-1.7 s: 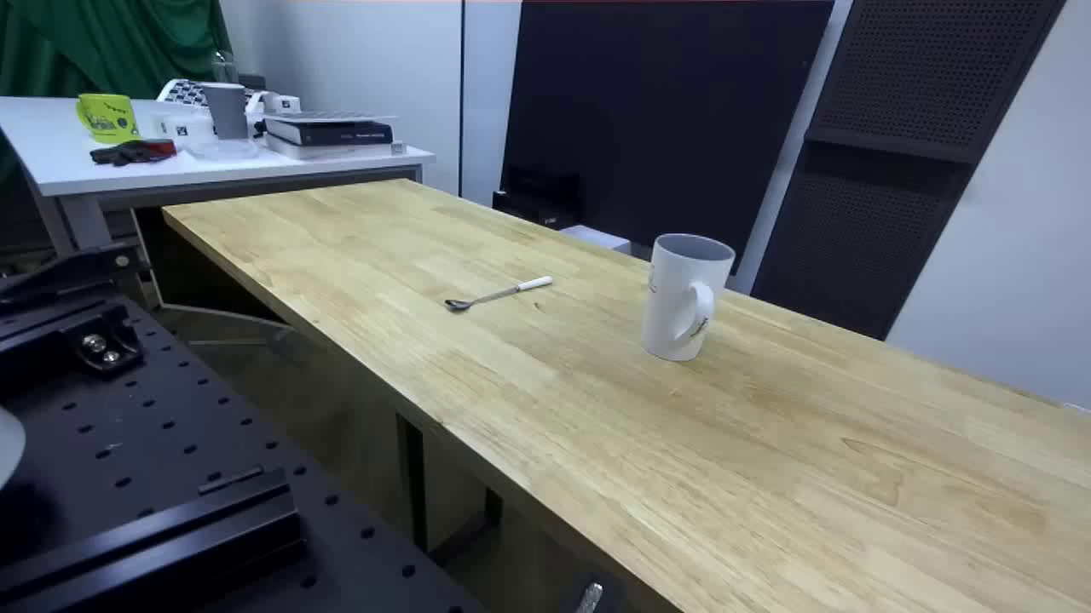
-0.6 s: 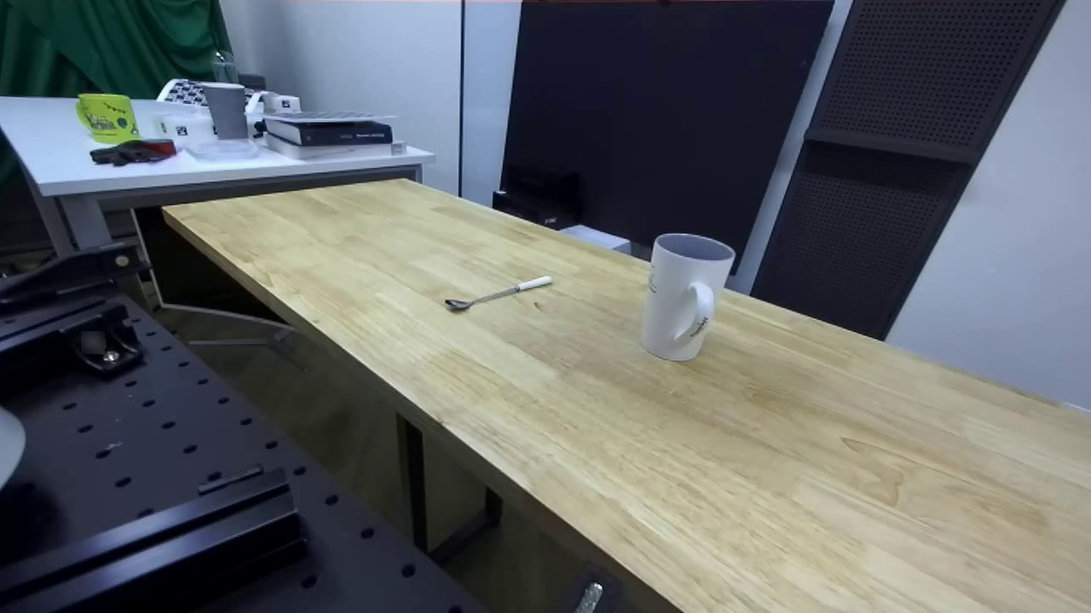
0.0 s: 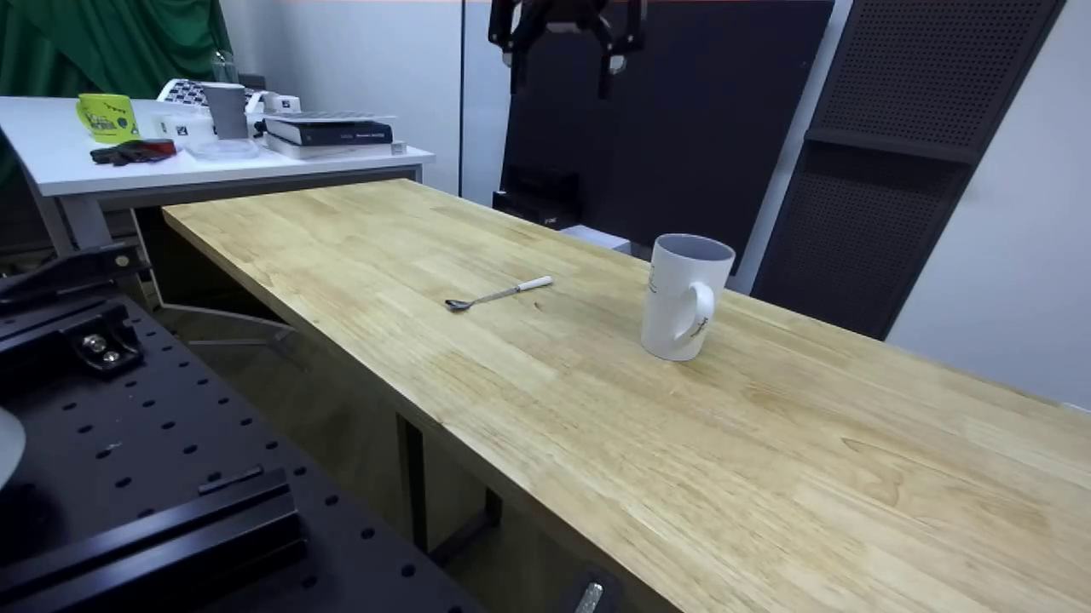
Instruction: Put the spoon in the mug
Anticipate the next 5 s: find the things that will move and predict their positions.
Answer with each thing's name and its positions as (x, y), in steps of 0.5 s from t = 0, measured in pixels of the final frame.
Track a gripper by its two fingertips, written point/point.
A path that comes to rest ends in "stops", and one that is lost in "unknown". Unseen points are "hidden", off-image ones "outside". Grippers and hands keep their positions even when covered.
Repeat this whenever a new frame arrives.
gripper: (603, 100)/(524, 96) (591, 163)/(530, 155) (576, 189)/(525, 174) (541, 222)/(494, 204) (544, 256)/(498, 237) (549, 266)/(503, 247) (549, 266)/(502, 247) (558, 270)/(513, 250) (556, 283)/(512, 262) (551, 290)/(525, 277) (545, 283)/(537, 279)

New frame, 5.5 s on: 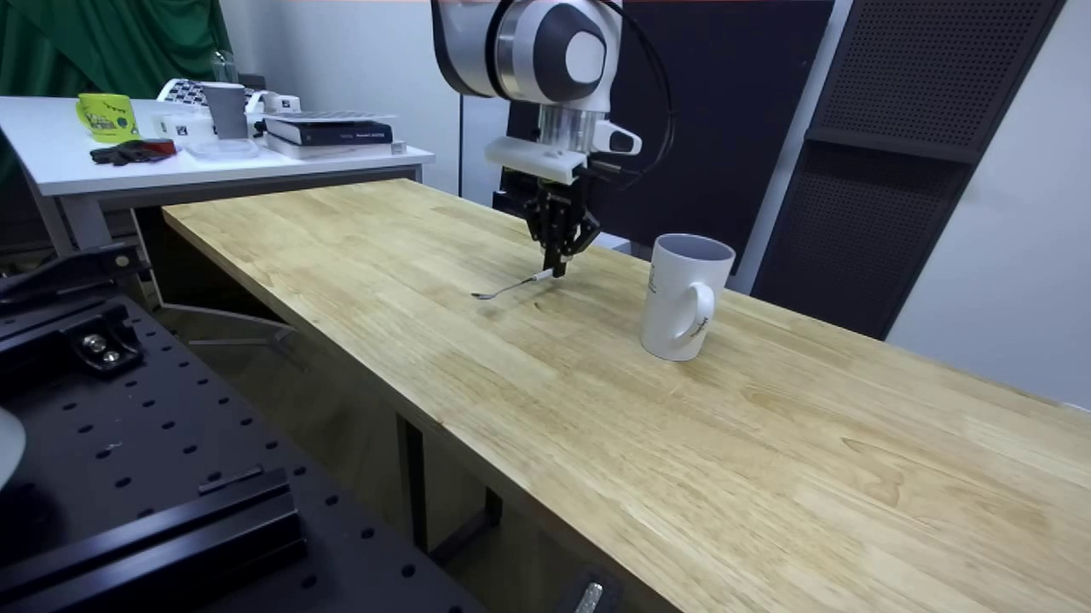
metal spoon with white handle: (518, 284) (539, 263) (573, 244) (604, 222) (639, 205) (684, 200) (706, 198) (706, 200) (706, 203) (700, 206) (697, 206)
gripper: (559, 275)/(552, 272) (581, 256)/(573, 253) (615, 237)/(606, 235) (650, 212)/(640, 210) (685, 187)/(675, 186) (730, 170)/(719, 170) (755, 160)/(743, 161) (759, 147)/(747, 148) (752, 149)/(740, 150) (730, 156)/(720, 156) (728, 152)/(718, 152)

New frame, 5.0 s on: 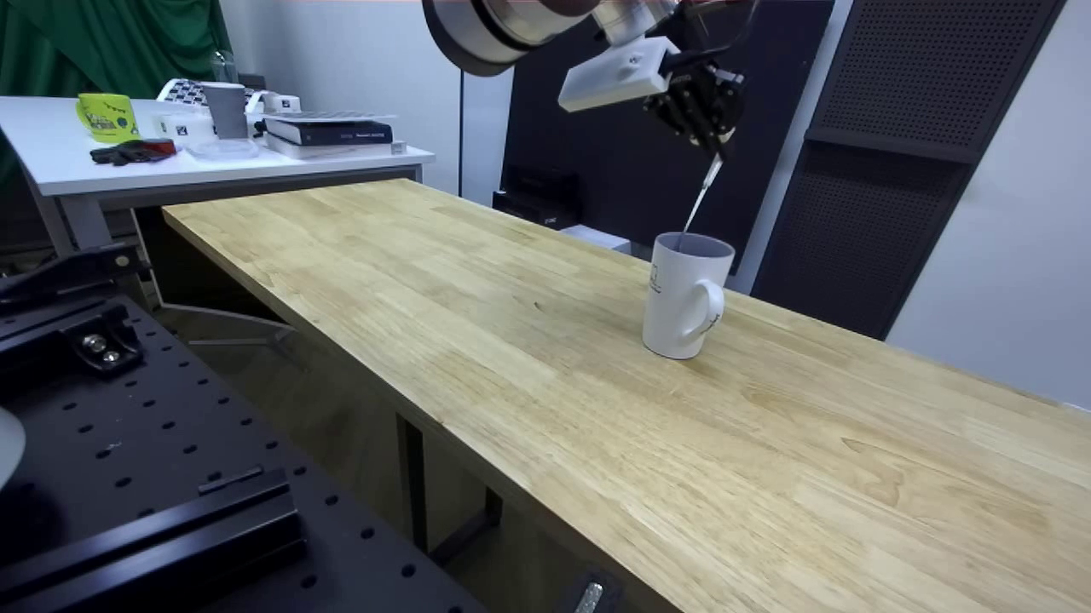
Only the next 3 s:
metal spoon with white handle: (697, 206) (696, 207) (702, 232) (675, 249) stops
gripper: (728, 152)/(718, 152) (726, 154)/(716, 155) (729, 154)/(702, 156) (727, 169)/(671, 170) (686, 185)/(627, 180) (659, 185)/(597, 177) (638, 185)/(576, 173)

